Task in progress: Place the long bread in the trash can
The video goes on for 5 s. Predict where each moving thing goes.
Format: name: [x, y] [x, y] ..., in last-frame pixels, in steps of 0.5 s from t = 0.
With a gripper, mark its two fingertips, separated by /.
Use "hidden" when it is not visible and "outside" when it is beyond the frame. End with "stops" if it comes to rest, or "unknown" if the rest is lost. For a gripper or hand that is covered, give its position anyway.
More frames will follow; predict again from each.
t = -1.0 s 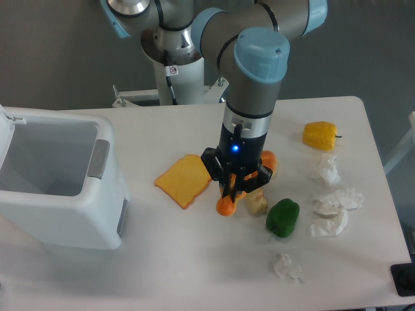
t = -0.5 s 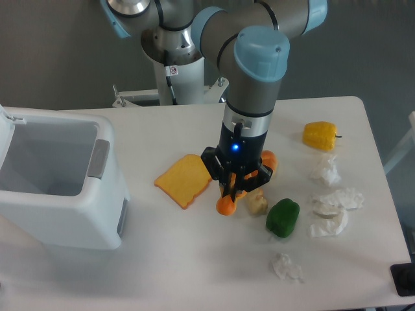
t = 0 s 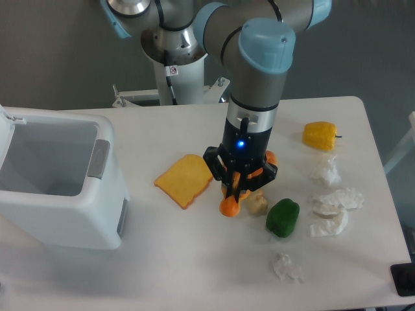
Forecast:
long orange bread: [232, 199] [234, 201] [231, 196] [211, 181] [192, 165] [168, 150] [141, 137] [113, 108] [95, 108] [86, 131] [83, 144]
gripper: [228, 199]/[237, 201] [230, 201]/[239, 204] [228, 197]/[237, 199] [208, 181]/[218, 183] [188, 165]/[200, 168] [164, 148]/[176, 151] [137, 130]/[148, 133] [107, 98]/[120, 103] [88, 98]/[101, 103] [80, 123]/[92, 129] [76, 139]/[88, 145]

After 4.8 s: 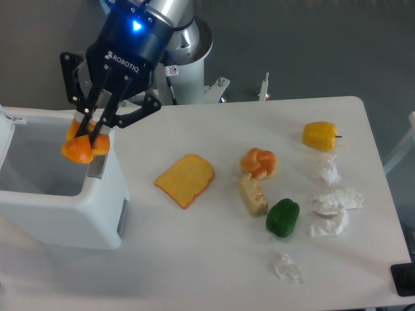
long orange bread: [84, 143] [79, 146] [61, 148] [45, 150] [43, 157] [41, 161] [38, 166] [60, 167] stops
gripper: [78, 137]/[89, 143] [73, 143]/[85, 149] [54, 144]/[65, 151] [37, 148]/[48, 156] [32, 158]/[44, 165] [26, 163]/[45, 173] [19, 164]/[48, 180] [8, 151]/[60, 182] [30, 154]/[90, 188] [108, 172]/[166, 197] [165, 176]/[217, 195]

